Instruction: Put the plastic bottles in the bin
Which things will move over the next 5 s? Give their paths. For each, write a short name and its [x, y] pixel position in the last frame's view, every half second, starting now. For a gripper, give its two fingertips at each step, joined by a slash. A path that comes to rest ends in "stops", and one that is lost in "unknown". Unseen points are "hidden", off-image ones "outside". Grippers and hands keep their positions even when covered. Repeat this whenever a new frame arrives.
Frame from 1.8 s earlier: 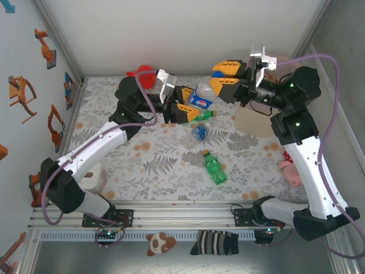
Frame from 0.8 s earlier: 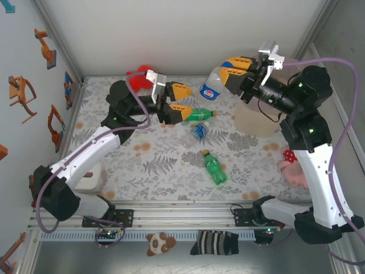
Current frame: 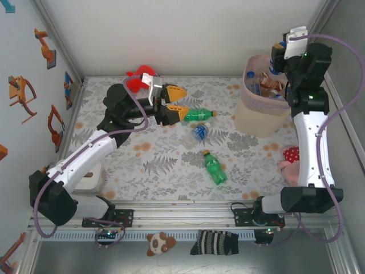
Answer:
Pepsi bottle: [277, 63] hidden hidden hidden hidden [279, 74] [279, 75] [278, 77] hidden hidden hidden
robot's left gripper: [186, 95]/[187, 111] [188, 95]/[189, 109] [190, 96]/[191, 108] [191, 95]/[191, 107] [190, 95]/[191, 108] [191, 99]/[193, 111] [192, 103]/[194, 115] [191, 109]/[196, 120] [192, 114]/[198, 125] [192, 116]/[198, 126] [190, 120]/[198, 130]
robot's right gripper: [277, 45]/[285, 43] [266, 59]/[272, 55] [265, 65]/[270, 60] [264, 68]/[273, 60] [273, 53]/[284, 49] [282, 59]/[289, 60] [278, 66]/[283, 66] [281, 60]/[288, 62] [250, 68]/[254, 70] [251, 72]/[254, 74] [262, 61]/[266, 63]

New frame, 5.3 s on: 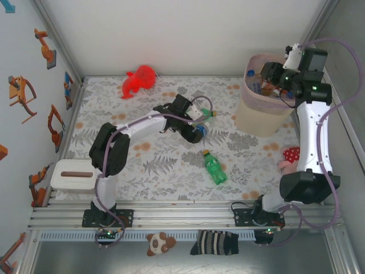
clear bottle with blue label: [196, 135] [197, 136] [197, 133] [202, 121] [209, 107] [213, 99] [219, 96] [234, 88] [246, 90] [257, 91] [268, 92]
robot's left gripper: [190, 128]/[200, 139] [187, 139]/[196, 148] [187, 140]/[194, 147] [193, 124]/[200, 132] [206, 111]/[210, 121] [209, 109]/[212, 119] [208, 108]/[212, 119] [202, 105]/[206, 117] [197, 105]/[202, 117] stops
robot's right gripper: [262, 69]/[266, 71] [261, 73]/[266, 75] [262, 73]/[266, 75] [255, 74]/[260, 77] [230, 75]/[237, 76] [220, 77]/[224, 77] [221, 76]/[224, 76] [239, 66]/[245, 65] [273, 55]/[280, 53] [266, 80]/[272, 77] [263, 83]/[270, 78]

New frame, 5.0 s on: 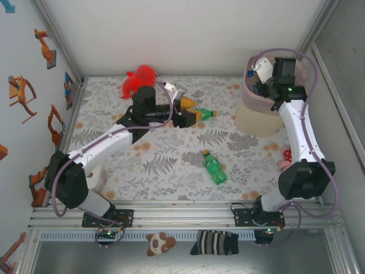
green soda bottle: [200, 115] [200, 115] [200, 115] [200, 115] [200, 115] [200, 115] [200, 112] [200, 108] [200, 104] [206, 93] [210, 90]
robot's left gripper: [196, 105]/[201, 116] [196, 105]/[201, 116] [194, 107]/[201, 117] [190, 109]/[197, 120] [188, 105]/[193, 119] [192, 107]/[195, 122] [192, 114]/[193, 124] [190, 118]/[192, 128] [190, 106]/[195, 115] [198, 98]/[204, 107] [207, 97]/[211, 107]
robot's right gripper: [262, 83]/[270, 78] [263, 76]/[273, 73] [269, 77]/[274, 77] [271, 79]/[275, 79] [271, 79]/[275, 80] [271, 80]/[275, 81] [271, 82]/[275, 83] [269, 84]/[273, 85] [254, 83]/[260, 84] [240, 73]/[247, 75] [224, 70]/[230, 71]

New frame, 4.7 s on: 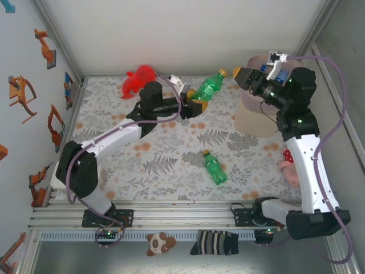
green soda bottle: [208, 89] [211, 90] [212, 90] [228, 81] [276, 64] [278, 66] [274, 71] [278, 82] stops
robot's left gripper: [202, 96]/[207, 105] [208, 97]/[212, 107] [207, 97]/[211, 106] [203, 97]/[209, 109] [201, 98]/[207, 111] [200, 99]/[206, 112] [199, 99]/[206, 111] [199, 98]/[205, 111] [200, 105]/[207, 116] [201, 110]/[208, 121] [203, 119]/[210, 130]
robot's right gripper: [234, 69]/[241, 71] [224, 69]/[228, 70] [225, 69]/[228, 69] [242, 61]/[246, 62] [298, 47]/[301, 50] [301, 52]/[304, 56] [296, 61]/[300, 69] [302, 59]/[308, 67] [280, 60]/[283, 64] [274, 70]/[278, 73] [286, 82]/[291, 85]

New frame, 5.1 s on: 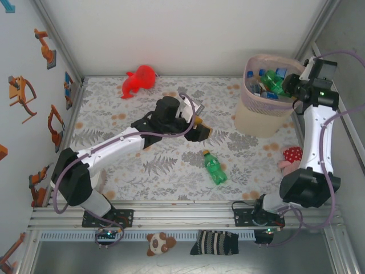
green soda bottle: [214, 168] [214, 168] [214, 168] [215, 168] [214, 169] [213, 168] [210, 154] [206, 135] [200, 130] [200, 137] [200, 143]
robot's left gripper: [203, 122]/[211, 131] [196, 140]/[207, 138] [198, 151]/[207, 146] [206, 154]/[213, 150] [206, 157]/[213, 152] [207, 155]/[211, 152] [203, 137]/[207, 136] [204, 111]/[208, 113] [198, 107]/[200, 112] [199, 116]/[197, 122] [198, 121]/[196, 127]
robot's right gripper: [286, 82]/[292, 84] [287, 80]/[292, 82] [286, 81]/[291, 84] [286, 81]/[291, 84] [287, 81]/[292, 83] [287, 81]/[292, 83] [281, 79]/[286, 81] [246, 86]/[251, 85] [213, 114]/[216, 105] [196, 131]/[194, 120] [198, 141]/[194, 127]

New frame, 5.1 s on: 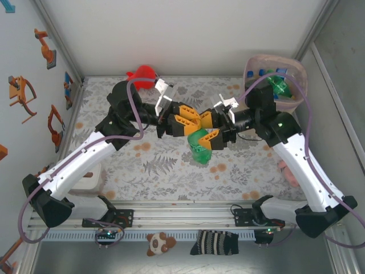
green soda bottle: [200, 144] [200, 145] [200, 143] [211, 118] [233, 84] [247, 83] [262, 82] [267, 81] [266, 82] [269, 84] [272, 87]
robot's left gripper: [198, 122]/[196, 128] [198, 122]/[195, 129] [198, 117]/[195, 129] [180, 101]/[183, 120] [179, 101]/[184, 118] stops
robot's right gripper: [199, 142]/[194, 128] [199, 147]/[193, 134] [199, 146]/[193, 134] [200, 126]/[201, 114] [239, 61]/[251, 59] [260, 61]/[273, 58] [261, 75]/[273, 71] [258, 78]/[271, 73] [256, 73]/[273, 68] [259, 70]/[267, 68] [256, 74]/[269, 71]

